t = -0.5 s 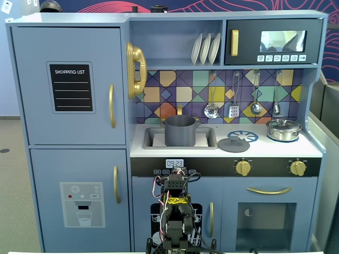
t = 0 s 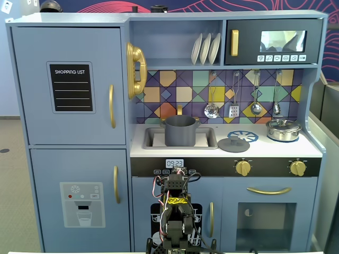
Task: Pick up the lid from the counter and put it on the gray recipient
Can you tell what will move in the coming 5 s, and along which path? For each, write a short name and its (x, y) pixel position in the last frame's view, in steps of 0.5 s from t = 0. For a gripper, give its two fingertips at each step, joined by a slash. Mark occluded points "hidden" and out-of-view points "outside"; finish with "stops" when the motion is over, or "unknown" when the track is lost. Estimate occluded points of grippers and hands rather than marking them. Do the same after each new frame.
gray pot lid: (234, 144) (234, 144) (234, 144) (234, 144) (234, 144) (234, 144) (228, 134) (222, 123) (216, 112) (189, 110) (182, 117)
black robot gripper: (176, 183)/(179, 183) (187, 162)/(195, 162) (199, 141)/(211, 141) (210, 138)/(222, 137) (220, 138)/(231, 138) (230, 139)/(240, 139) (224, 128)/(233, 128) (218, 117)/(227, 118) (212, 106)/(220, 107) (186, 105)/(193, 106) (179, 112)/(185, 112)

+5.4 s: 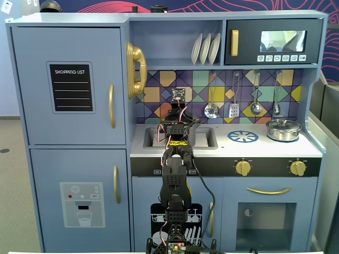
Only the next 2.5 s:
black robot gripper: (177, 114)/(184, 114) (176, 115)/(186, 114) (175, 116)/(187, 115) (176, 153)/(186, 152) (176, 180)/(181, 180) (176, 183)/(179, 183)

